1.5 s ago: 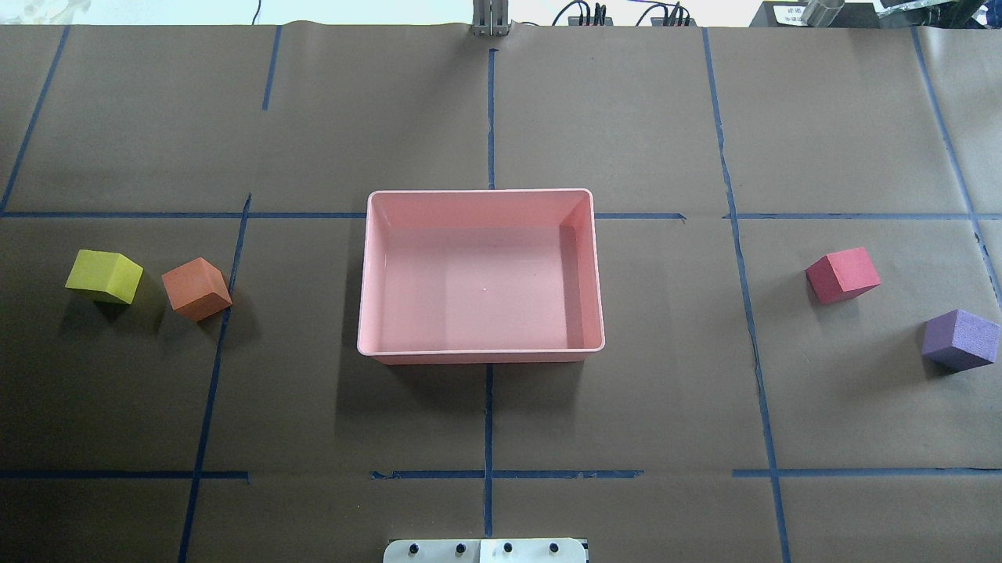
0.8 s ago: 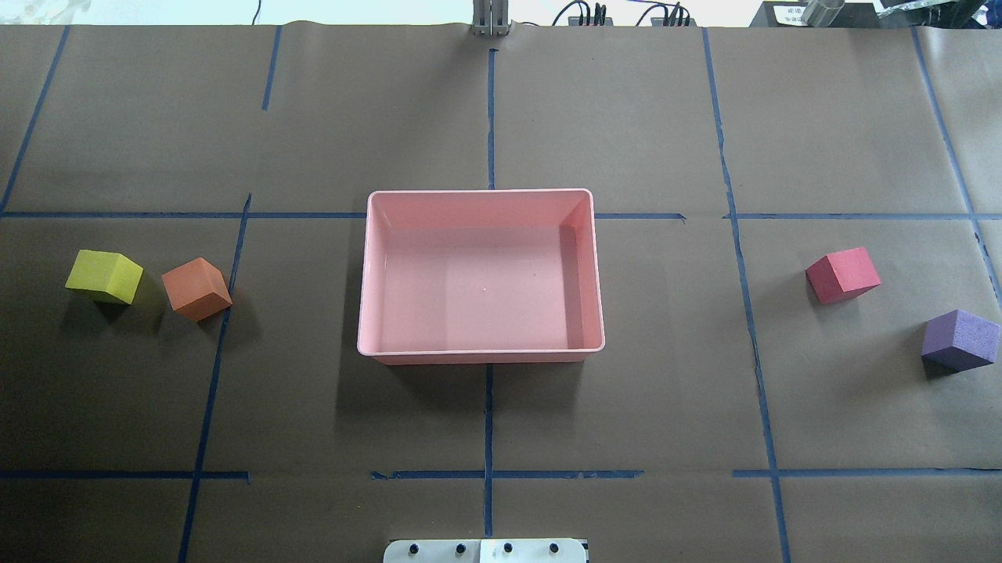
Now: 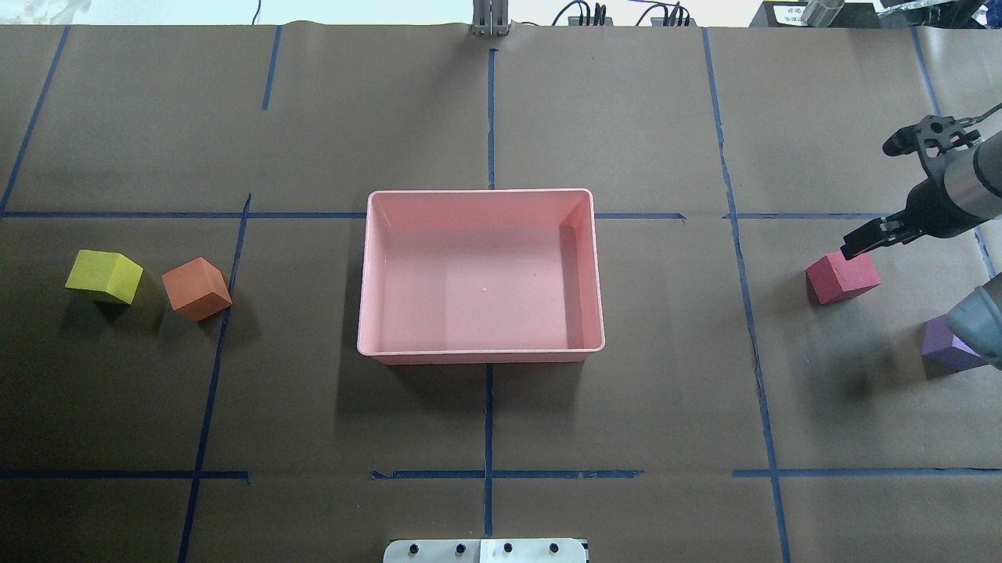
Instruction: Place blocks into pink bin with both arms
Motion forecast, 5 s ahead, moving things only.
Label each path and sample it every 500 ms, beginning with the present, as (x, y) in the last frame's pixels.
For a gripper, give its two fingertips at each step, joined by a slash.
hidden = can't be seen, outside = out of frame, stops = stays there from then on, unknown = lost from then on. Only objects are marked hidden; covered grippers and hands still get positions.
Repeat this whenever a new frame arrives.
red block: (842, 275) (842, 276) (841, 277) (816, 259) (742, 226) (637, 224) (541, 261) (513, 273) (519, 271) stops
robot's left gripper: outside outside outside outside outside outside outside outside (8, 238)/(66, 240) (49, 258)/(106, 260) (74, 270)/(129, 273)
robot's right gripper: (846, 250)/(899, 236) (828, 279)/(879, 263) (813, 280)/(862, 265) (799, 264)/(833, 254) (723, 217)/(762, 215) (606, 207)/(649, 212) (505, 238)/(558, 247) (501, 226)/(569, 237) (609, 169)/(676, 172) (745, 155)/(808, 144) (803, 169)/(862, 152)

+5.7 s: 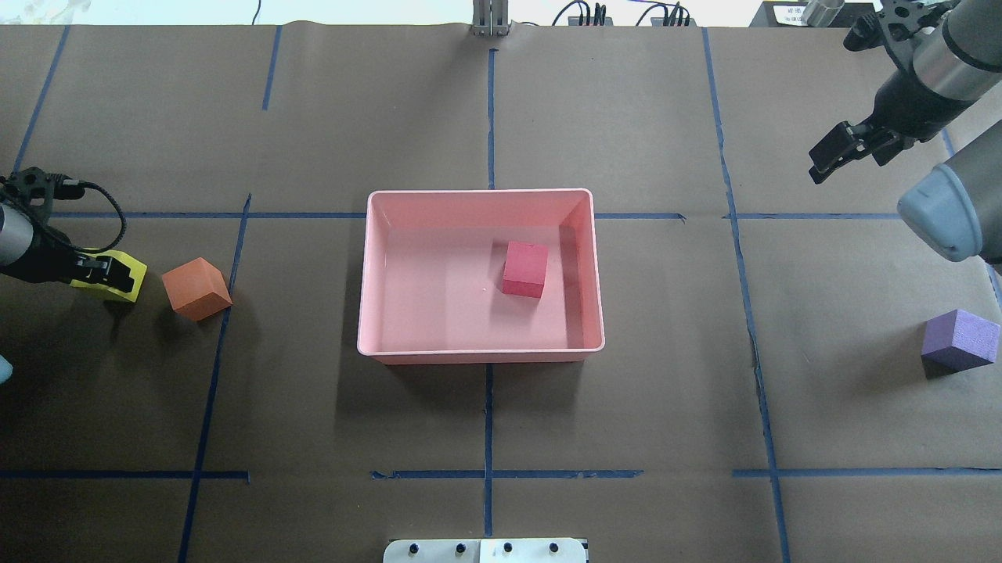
yellow block: (110, 275) (108, 233) (197, 153) (319, 205) (476, 305) stops
purple block: (960, 339) (960, 339) (960, 339) (960, 339) (960, 339) (960, 339) (960, 339) (966, 343) (964, 341) (931, 321) (853, 277)
robot's left gripper: (96, 282)/(130, 285) (98, 219)/(132, 222) (182, 168)/(222, 169) (357, 244)/(404, 240) (390, 274)/(458, 271) (394, 278)/(462, 276) (394, 278)/(462, 276) (394, 279)/(462, 277) (393, 279)/(460, 278) (373, 268)/(441, 277) (286, 224)/(347, 250)
robot's right gripper: (813, 177)/(871, 160) (833, 199)/(891, 182) (904, 246)/(958, 227) (987, 299)/outside outside (975, 293)/outside (954, 316)/outside (948, 337)/outside (944, 341)/(994, 349) (892, 307)/(931, 312) (799, 249)/(839, 254)

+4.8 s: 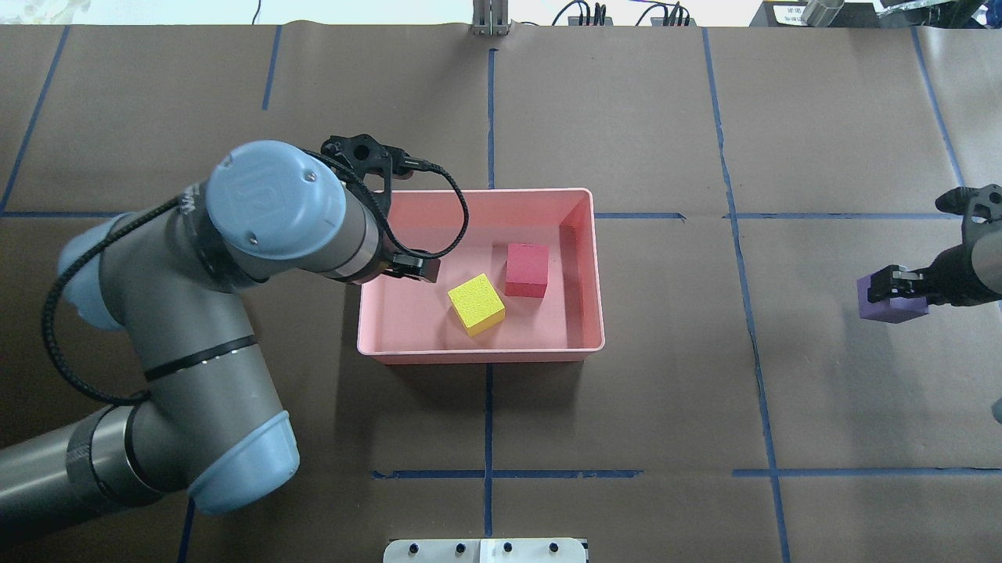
purple block: (892, 297) (775, 237) (637, 258) (544, 310) (520, 324) stops
orange block: hidden (196, 289) (196, 289) (196, 289) (196, 289) (196, 289) (196, 289) (199, 291) (227, 263) (255, 236) (305, 231)
robot's left gripper: (319, 241)/(383, 262) (222, 210)/(281, 239) (164, 220)/(221, 247) (146, 230)/(207, 249) (118, 256)/(184, 262) (145, 290)/(207, 274) (159, 303)/(219, 283) (173, 307)/(231, 289) (185, 308)/(224, 296) (204, 278)/(238, 267) (310, 238)/(343, 228)
robot's right gripper: (832, 271)/(871, 276) (722, 214)/(765, 220) (597, 244)/(640, 251) (526, 281)/(595, 291) (555, 250)/(625, 258) (591, 237)/(661, 244) (604, 239)/(675, 245) (606, 237)/(677, 243) (607, 235)/(678, 242) (623, 224)/(695, 229) (694, 218)/(766, 211)

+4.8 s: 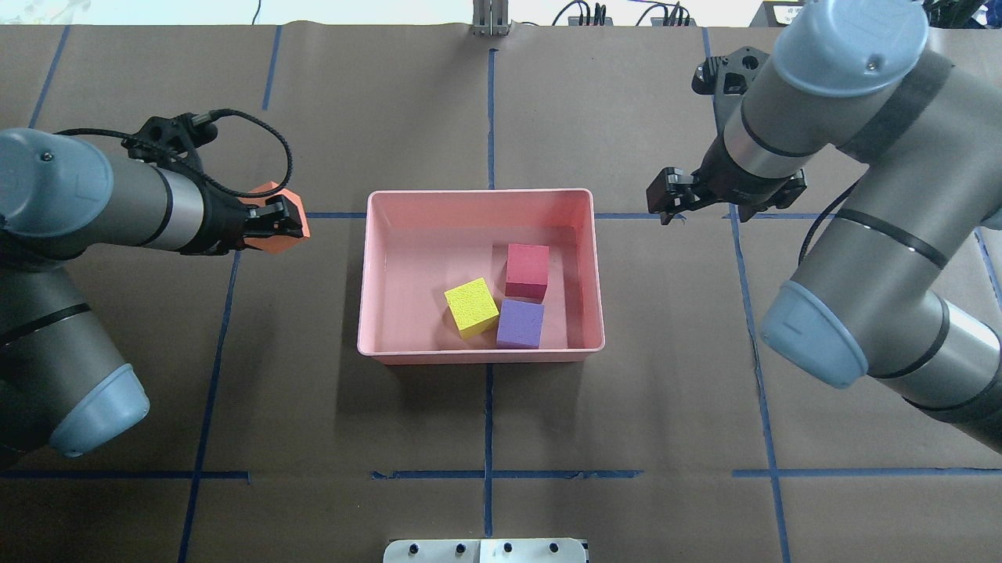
orange block: (274, 217) (368, 260) (409, 321) stops
robot's left gripper: (265, 244)/(298, 233) (367, 254)/(408, 244) (319, 250)/(387, 252) (209, 214)/(272, 234) outside/(25, 198) outside outside outside outside stops
robot's right gripper: (665, 218)/(737, 215) (738, 221)/(808, 208) (777, 231)/(846, 214) (899, 229)/(965, 204) outside outside outside outside stops

